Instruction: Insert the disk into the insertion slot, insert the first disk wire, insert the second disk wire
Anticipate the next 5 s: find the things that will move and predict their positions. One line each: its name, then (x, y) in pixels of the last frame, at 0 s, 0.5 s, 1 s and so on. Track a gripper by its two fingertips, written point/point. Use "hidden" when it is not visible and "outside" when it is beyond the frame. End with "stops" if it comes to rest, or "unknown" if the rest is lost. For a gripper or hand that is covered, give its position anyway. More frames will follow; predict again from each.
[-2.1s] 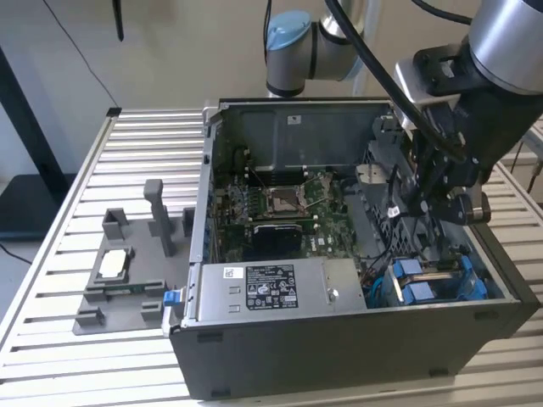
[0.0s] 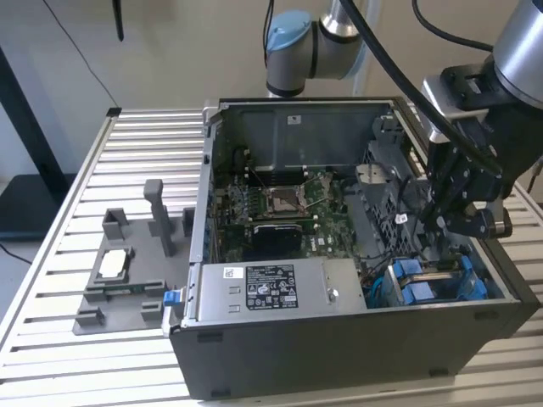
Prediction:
black robot gripper: (425, 225)/(421, 216) (426, 230)/(422, 221) (427, 235)/(422, 226) (427, 240)/(423, 231) (428, 245)/(424, 236) (428, 249)/(424, 240) (428, 252)/(424, 243) (428, 255)/(424, 247) (429, 257)/(425, 248) stops

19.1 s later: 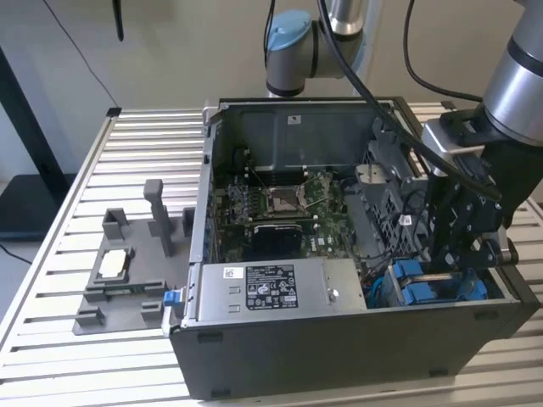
black robot gripper: (434, 265)/(429, 257) (434, 264)/(430, 256) (435, 263)/(431, 255) (436, 262)/(431, 253) (436, 261)/(432, 252) (436, 260)/(432, 251) (436, 258)/(432, 250) (436, 257)/(433, 249) (436, 256)/(433, 248) (437, 252)/(434, 243) (439, 248)/(435, 239)

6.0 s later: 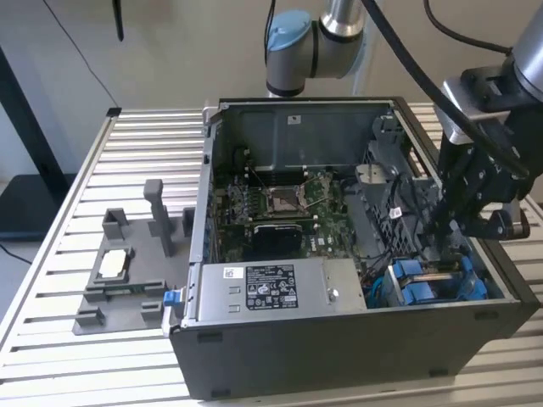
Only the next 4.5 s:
black robot gripper: (435, 233)/(431, 219) (437, 234)/(432, 219) (438, 236)/(433, 219) (439, 237)/(433, 219) (434, 242)/(429, 223) (429, 242)/(424, 225) (427, 238)/(423, 220) (425, 235)/(421, 218) stops

